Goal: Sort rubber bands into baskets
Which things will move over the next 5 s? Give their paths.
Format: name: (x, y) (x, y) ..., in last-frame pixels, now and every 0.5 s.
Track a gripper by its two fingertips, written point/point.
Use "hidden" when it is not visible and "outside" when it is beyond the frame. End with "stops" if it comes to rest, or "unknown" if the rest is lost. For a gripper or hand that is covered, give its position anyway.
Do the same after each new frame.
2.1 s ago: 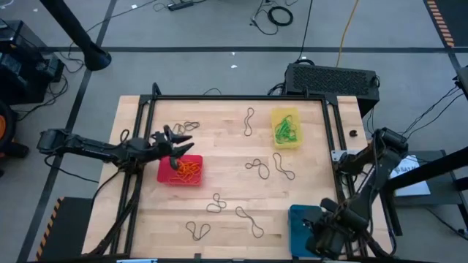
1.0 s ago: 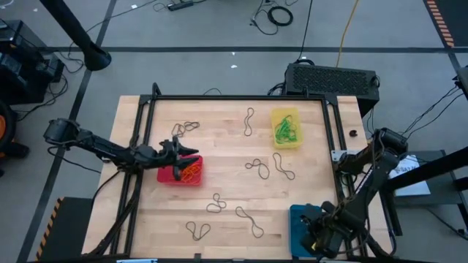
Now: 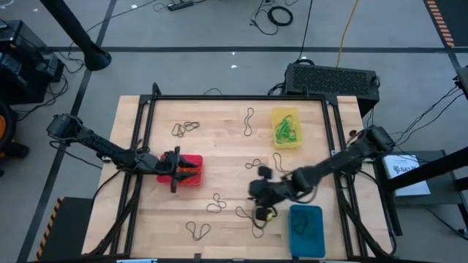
black rubber band: (216, 204) (216, 204) (216, 204) (218, 205) (230, 205) (263, 223) hidden hidden hidden (302, 222) (302, 222)
robot's left gripper: (198, 167)/(198, 174) (199, 167)/(200, 174) (199, 167)/(200, 174) (199, 167)/(200, 174) (199, 167)/(200, 174) (199, 164)/(200, 172) (200, 152)/(202, 160) (200, 146)/(203, 153) (201, 148)/(204, 155) (199, 140)/(202, 147) (188, 122)/(192, 126)
robot's right gripper: (250, 198)/(250, 193) (217, 201)/(217, 197) (214, 209)/(212, 203) (223, 204)/(221, 196) (227, 200)/(227, 200) (261, 206)/(261, 206) (299, 214)/(299, 214) (301, 219)/(301, 218) (302, 218)/(304, 213) (298, 203)/(299, 195) (298, 161)/(301, 155)

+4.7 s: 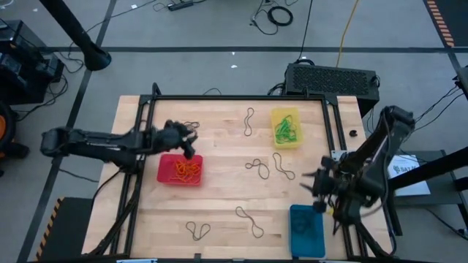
black rubber band: (191, 126) (191, 126) (191, 126) (198, 129) (206, 131) (229, 158) (255, 187) (279, 213) (291, 223) (301, 225) (303, 226)
robot's left gripper: (194, 133)/(198, 138) (184, 123)/(189, 127) (185, 125)/(190, 129) (189, 126)/(190, 127) (205, 127)/(205, 127) (227, 154)/(227, 154) (251, 185)/(251, 185) (273, 210)/(273, 210) (286, 222)/(286, 222) (304, 222)/(304, 222) (307, 223)/(306, 226)
robot's right gripper: (300, 184)/(301, 177) (290, 167)/(291, 160) (273, 164)/(275, 157) (263, 168)/(265, 161) (262, 163)/(264, 157) (262, 160)/(264, 154) (265, 162)/(267, 155) (269, 167)/(271, 160) (274, 173)/(275, 167) (289, 171)/(290, 165) (292, 169)/(293, 163)

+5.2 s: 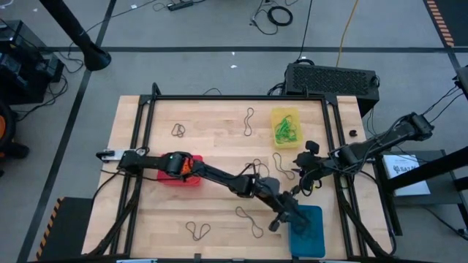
black rubber band: (258, 168) hidden hidden hidden (257, 168) (266, 177) (274, 186) (285, 199) (301, 224) stops
robot's left gripper: (307, 221)/(304, 227) (272, 184)/(269, 191) (219, 131)/(220, 138) (193, 118)/(195, 124) (197, 122)/(198, 128) (202, 125)/(203, 131) (196, 122)/(198, 127) (191, 115)/(194, 120) (192, 115)/(194, 120) (191, 116)/(194, 120) (183, 115)/(186, 120)
robot's right gripper: (292, 169)/(293, 163) (289, 161)/(291, 154) (270, 167)/(273, 160) (256, 167)/(258, 160) (249, 167)/(250, 161) (254, 166)/(254, 166) (259, 171)/(259, 171) (290, 206)/(290, 206) (300, 225)/(300, 225) (311, 218)/(311, 217) (307, 218)/(308, 211)

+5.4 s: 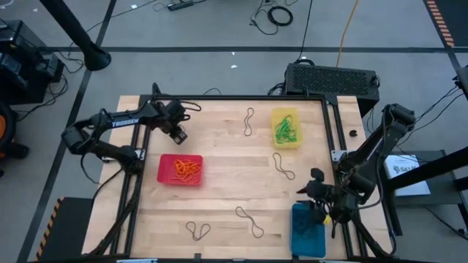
black rubber band: (178, 131) (178, 130) (178, 129) hidden (218, 152) (244, 178) (270, 197) (296, 215) (306, 222) stops
robot's left gripper: (174, 128)/(177, 132) (178, 129)/(181, 133) (181, 126)/(181, 126) (191, 119)/(191, 119) (217, 144)/(217, 144) (248, 179)/(248, 179) (295, 223)/(295, 223) (309, 223)/(308, 224) (303, 214)/(299, 222) (268, 193)/(264, 199) (231, 162)/(228, 169)
robot's right gripper: (297, 202)/(297, 194) (292, 189)/(293, 182) (291, 188)/(292, 180) (291, 187)/(292, 179) (288, 178)/(288, 171) (285, 160)/(287, 153) (288, 156)/(291, 150) (289, 156)/(292, 150) (288, 156)/(292, 150) (288, 151)/(293, 145) (281, 152)/(285, 146)

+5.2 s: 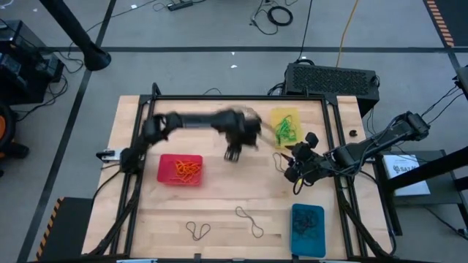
black rubber band: (249, 122) (249, 122) hidden hidden hidden hidden (248, 169) (268, 195) (293, 223) (303, 230) (306, 226)
robot's left gripper: (238, 144)/(236, 151) (246, 129)/(247, 134) (248, 133)/(248, 139) (246, 131)/(246, 137) (245, 133)/(245, 137) (246, 136)/(246, 136) (248, 144)/(248, 144) (270, 193)/(270, 193) (293, 219)/(293, 219) (310, 234)/(310, 234) (310, 223)/(309, 224)
robot's right gripper: (281, 153)/(285, 147) (278, 162)/(281, 156) (274, 166)/(278, 160) (273, 168)/(276, 161) (273, 168)/(276, 162) (272, 169)/(275, 163) (274, 172)/(276, 165) (293, 164)/(297, 158) (297, 164)/(301, 158) (300, 175)/(303, 168) (304, 175)/(307, 168)

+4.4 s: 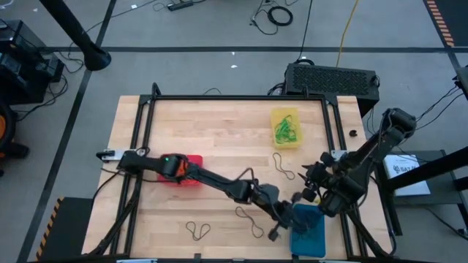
black rubber band: (303, 231) (305, 227) (306, 223) stops
black rubber band: (250, 222) (250, 222) (250, 222) (250, 222) (250, 222) (250, 222) (253, 223) (257, 223) (281, 223) (305, 223) (306, 224)
robot's left gripper: (307, 231)/(307, 231) (312, 225)/(312, 225) (303, 218)/(302, 223) (260, 183)/(258, 189) (245, 206)/(242, 212) (247, 212)/(245, 217) (245, 214)/(244, 218) (252, 213)/(252, 214) (287, 210)/(287, 210) (305, 215)/(305, 215) (307, 221)/(307, 224)
robot's right gripper: (298, 172)/(302, 166) (304, 175)/(307, 168) (304, 175)/(307, 168) (286, 178)/(288, 171) (282, 173)/(284, 167) (282, 173)/(284, 167) (282, 174)/(284, 168) (285, 182)/(286, 175) (295, 188)/(296, 181) (300, 187)/(301, 180) (301, 184)/(303, 177)

